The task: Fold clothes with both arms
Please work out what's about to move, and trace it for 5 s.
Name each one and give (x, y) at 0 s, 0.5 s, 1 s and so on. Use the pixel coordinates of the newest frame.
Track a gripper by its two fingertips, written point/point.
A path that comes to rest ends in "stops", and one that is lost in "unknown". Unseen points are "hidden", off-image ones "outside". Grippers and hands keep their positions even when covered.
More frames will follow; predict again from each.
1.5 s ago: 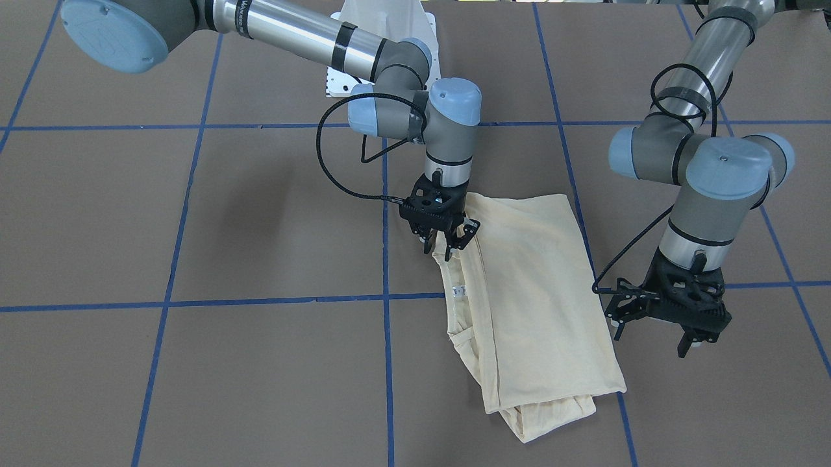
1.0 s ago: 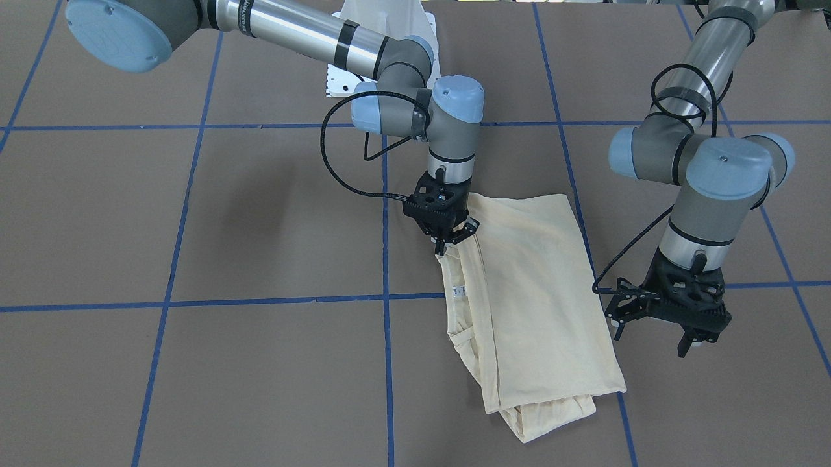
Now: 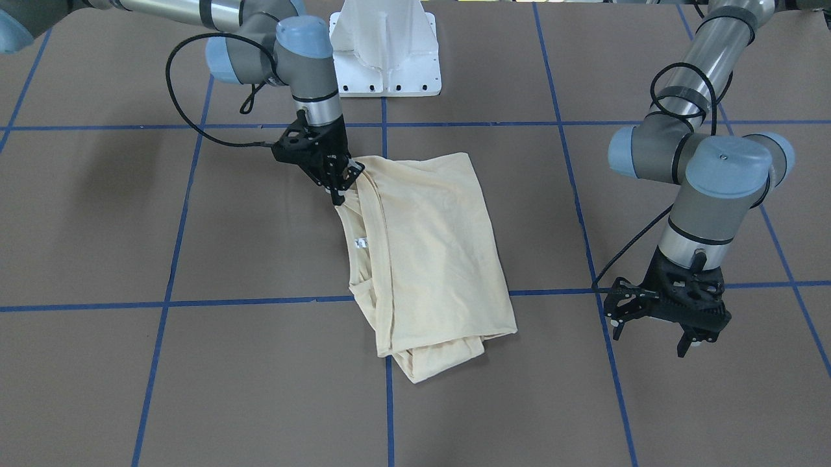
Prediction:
cream shirt: (426, 259) (417, 253) (408, 247) stops
robot's left gripper: (677, 353)/(618, 337) (676, 353)/(617, 337) (676, 353)/(617, 337) (676, 353)/(617, 337) (676, 353)/(617, 337) (676, 353)/(616, 337) (675, 352)/(616, 336) (671, 349)/(612, 334) (640, 310)/(586, 294) (543, 215)/(499, 201) (484, 168)/(447, 159)
robot's right gripper: (341, 206)/(340, 206) (329, 179)/(327, 178) (342, 185)/(314, 182) (370, 174)/(326, 171) (376, 180)/(335, 178) (367, 182)/(326, 181) (343, 183)/(301, 183) (302, 174)/(257, 173) (326, 177)/(280, 178) (346, 176)/(302, 178) (344, 177)/(300, 179)

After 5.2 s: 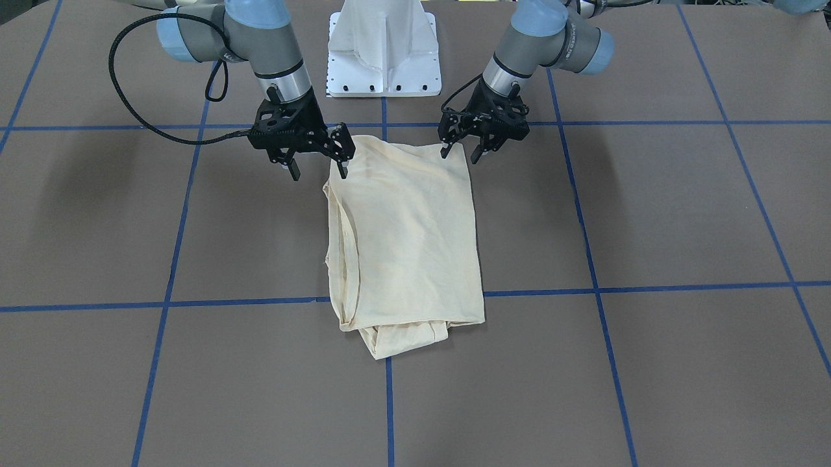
cream shirt: (404, 244) (404, 244) (404, 244) (404, 244) (404, 244) (404, 244) (404, 244) (404, 244) (402, 237) (395, 211) (388, 185)
robot's left gripper: (475, 162)/(442, 155) (469, 161)/(448, 158) (469, 158)/(449, 155) (462, 156)/(449, 154) (454, 153)/(453, 153) (454, 153)/(453, 152) (455, 152)/(454, 152) (455, 152)/(454, 152) (454, 150)/(453, 150) (448, 116)/(447, 116) (448, 78)/(447, 78)
robot's right gripper: (344, 177)/(300, 179) (343, 178)/(299, 180) (341, 179)/(297, 181) (340, 180)/(296, 181) (345, 178)/(303, 177) (348, 184)/(312, 181) (344, 187)/(323, 185) (343, 188)/(332, 187) (339, 184)/(338, 183) (327, 148)/(326, 148) (320, 118)/(319, 118)

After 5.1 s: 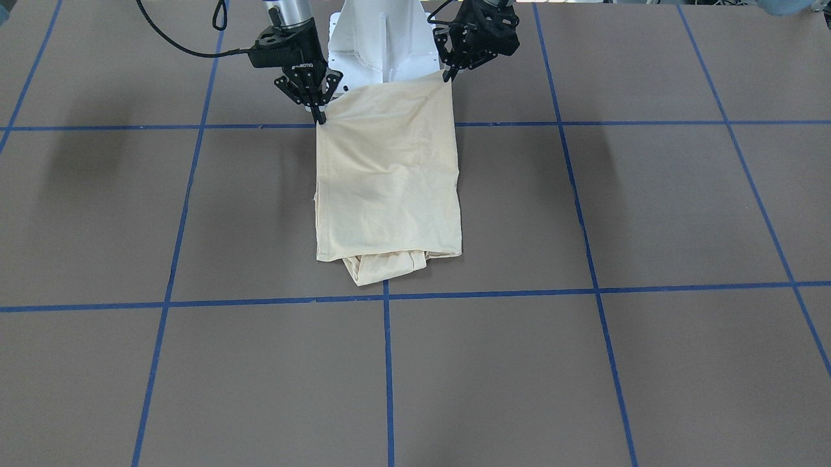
cream shirt: (387, 179) (388, 201) (389, 211) (391, 219) (392, 227) stops
robot's left gripper: (447, 82)/(446, 82) (455, 139)/(454, 139) (472, 219)/(471, 219) (487, 259)/(466, 257) (550, 262)/(500, 250) (556, 262)/(507, 249) stops
robot's right gripper: (322, 124)/(321, 124) (331, 169)/(330, 169) (325, 221)/(324, 221) (339, 256)/(320, 253) (380, 230)/(334, 222) (392, 195)/(358, 189) (380, 204)/(369, 201) (368, 232)/(368, 232) (353, 275)/(352, 275) (381, 246)/(365, 241) (386, 232)/(355, 221)

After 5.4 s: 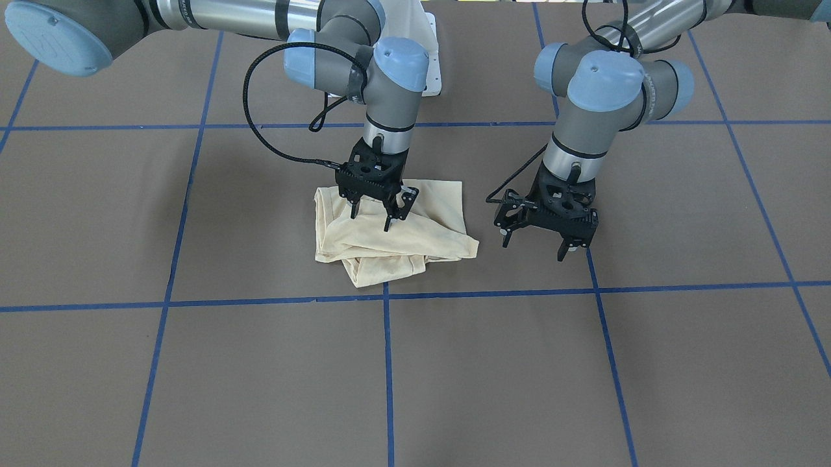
robot's left gripper: (558, 258)/(508, 245) (558, 258)/(508, 245) (558, 258)/(507, 245) (557, 258)/(507, 244) (556, 256)/(506, 243) (592, 245)/(540, 229) (772, 236)/(705, 215) outside outside outside/(828, 143) outside
robot's right gripper: (386, 229)/(355, 217) (387, 218)/(359, 206) (370, 224)/(368, 223) (347, 276)/(347, 276) (344, 285)/(344, 285) (242, 291)/(214, 289) (31, 254)/outside outside outside outside outside

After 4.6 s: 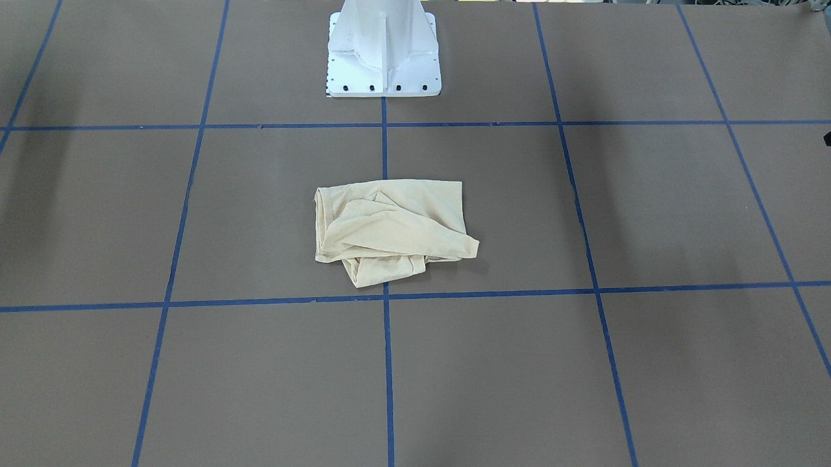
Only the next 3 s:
robot's left gripper: outside/(828, 143) outside outside outside outside outside outside

